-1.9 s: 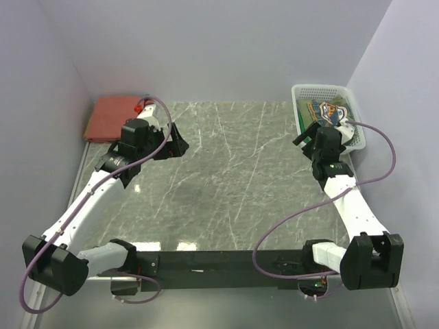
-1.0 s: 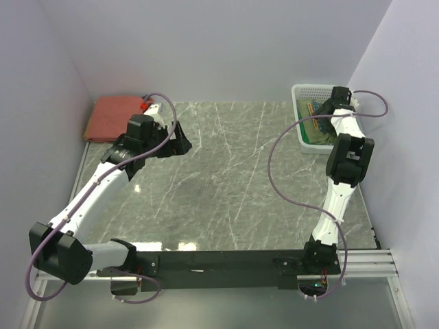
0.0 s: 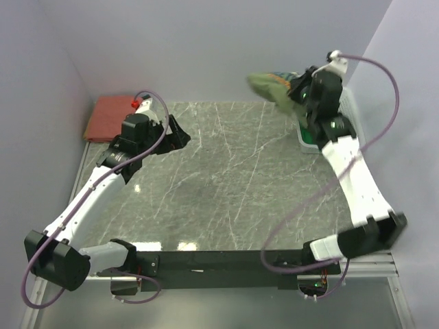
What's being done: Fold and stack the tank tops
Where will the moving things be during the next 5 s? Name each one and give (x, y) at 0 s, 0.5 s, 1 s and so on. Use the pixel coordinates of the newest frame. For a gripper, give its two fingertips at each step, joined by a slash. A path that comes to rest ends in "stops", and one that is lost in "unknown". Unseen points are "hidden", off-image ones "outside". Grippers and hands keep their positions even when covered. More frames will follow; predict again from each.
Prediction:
olive green printed tank top: (283, 95) (264, 150) (256, 176) (257, 174) (250, 172) (239, 168) (228, 148) (217, 129) (204, 95) (197, 102) (199, 146)
robot's left gripper: (169, 142)/(189, 137) (176, 147)/(191, 140) (219, 204)/(232, 203) (232, 196)/(233, 196) (199, 163)/(199, 163) (191, 175)/(191, 175) (187, 170)/(187, 170) (170, 129)/(170, 129) (154, 54)/(154, 54) (146, 64)/(146, 64) (154, 191)/(162, 178)
robot's right gripper: (295, 81)/(295, 81) (263, 119)/(276, 123) (270, 168)/(282, 172) (270, 189)/(283, 195) (267, 184)/(282, 191) (248, 198)/(260, 200) (246, 196)/(250, 197) (271, 126)/(271, 126) (279, 44)/(279, 44) (294, 44)/(294, 44) (264, 190)/(276, 195)

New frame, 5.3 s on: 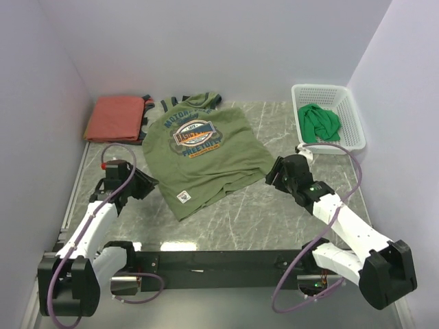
olive green printed tank top: (202, 153) (202, 153) (202, 153) (202, 151) (201, 148) (201, 141) (200, 135) (213, 118) (210, 131) (206, 125) (214, 85)
robot's left gripper: (154, 187)/(158, 181) (168, 208)/(173, 202) (176, 218)/(181, 214) (162, 197)/(162, 197) (144, 189)/(144, 189) (145, 188)/(145, 188) (142, 170)/(142, 170) (113, 106)/(113, 106) (82, 61)/(82, 61) (128, 3)/(128, 3) outside
robot's right gripper: (268, 177)/(281, 182) (266, 167)/(279, 173) (268, 165)/(281, 171) (272, 166)/(285, 173) (269, 181)/(277, 185) (265, 183)/(269, 186) (270, 174)/(270, 174) (325, 85)/(325, 85) (373, 50)/(373, 50) (290, 6)/(290, 6) outside

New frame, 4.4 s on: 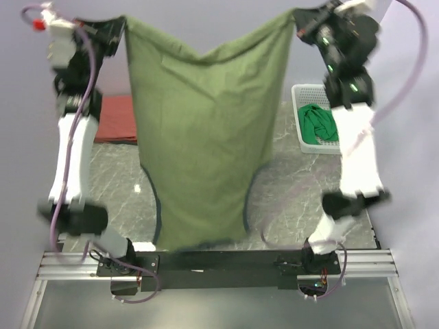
olive green printed tank top: (204, 134) (212, 94) (217, 89) (218, 141) (219, 161) (221, 167) (221, 167) (221, 167) (221, 167) (221, 167) (228, 171)
robot's left gripper: (123, 17)/(123, 17) outside (140, 98)/(140, 98) (154, 174)/(154, 174) (154, 202)/(154, 202) (145, 201)/(154, 188) (131, 144)/(137, 132) (116, 125)/(123, 112) (121, 133)/(127, 121) (125, 140)/(130, 131) (153, 162)/(160, 154)
robot's right gripper: (296, 9)/(296, 9) outside (287, 95)/(287, 95) (282, 180)/(282, 180) (294, 203)/(294, 203) (289, 202)/(301, 214) (179, 199)/(189, 198) (152, 216)/(159, 215) (153, 225)/(159, 223) (161, 226)/(161, 226) (189, 241)/(189, 241)

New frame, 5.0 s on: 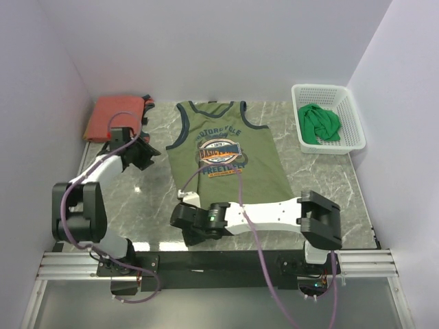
olive green printed tank top: (228, 171) (228, 171) (228, 171) (212, 183) (218, 183) (223, 183) stops
robot's left gripper: (152, 161)/(159, 153) (165, 160)/(171, 153) (165, 151)/(165, 151) (150, 150)/(150, 150) (160, 136)/(160, 136) (187, 139)/(187, 139) (196, 141)/(196, 141) (199, 145)/(202, 143) (185, 131)/(195, 124) (176, 142)/(181, 139) (177, 146)/(180, 144)
robot's right gripper: (188, 241)/(188, 241) (192, 243)/(192, 243) (189, 242)/(189, 242) (156, 256)/(156, 256) (178, 244)/(178, 244) (202, 247)/(202, 247) (217, 249)/(217, 249) (219, 247)/(221, 247) (193, 243)/(202, 241) (179, 243)/(187, 239) (187, 246)/(196, 242)

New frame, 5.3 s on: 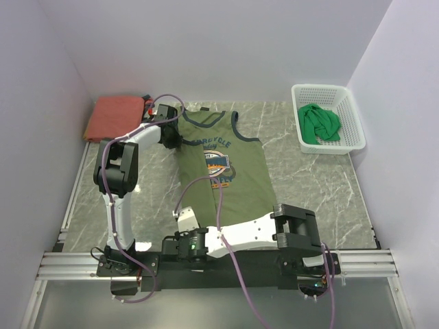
olive green printed tank top: (225, 182) (225, 182) (225, 182) (225, 182) (225, 182) (225, 182) (225, 182) (224, 182) (224, 182) (211, 185) (205, 186)
robot's left gripper: (178, 146)/(180, 144) (176, 145)/(179, 144) (176, 145)/(178, 144) (177, 145)/(179, 144) (179, 143)/(179, 143) (179, 142)/(179, 142) (179, 142)/(180, 142) (179, 142)/(180, 142) (179, 142)/(179, 142) (173, 141)/(173, 140) (163, 141)/(169, 137)
robot's right gripper: (191, 250)/(199, 246) (187, 251)/(194, 248) (188, 245)/(195, 243) (191, 238)/(195, 237) (201, 242)/(201, 242) (182, 260)/(192, 254) (181, 235)/(188, 232) (187, 239)/(191, 237) (191, 245)/(193, 244) (159, 246)/(159, 246) (159, 247)/(169, 239)

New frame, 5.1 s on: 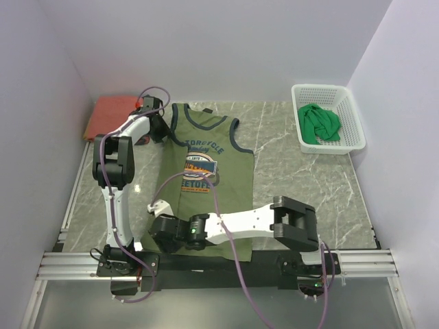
robot's left gripper: (163, 141)/(169, 137) (167, 146)/(181, 137) (191, 181)/(203, 177) (226, 216)/(237, 217) (240, 241)/(252, 244) (246, 253)/(256, 257) (251, 254)/(253, 255) (261, 255)/(261, 255) (240, 245)/(240, 245) (208, 244)/(208, 244) (193, 247)/(193, 247)
robot's right gripper: (161, 247)/(171, 239) (203, 172)/(212, 171) (240, 153)/(247, 155) (254, 156)/(260, 159) (251, 157)/(255, 158) (254, 156)/(254, 156) (255, 156)/(255, 156) (265, 154)/(265, 154) (254, 145)/(254, 145) (222, 142)/(222, 142) (214, 145)/(214, 145)

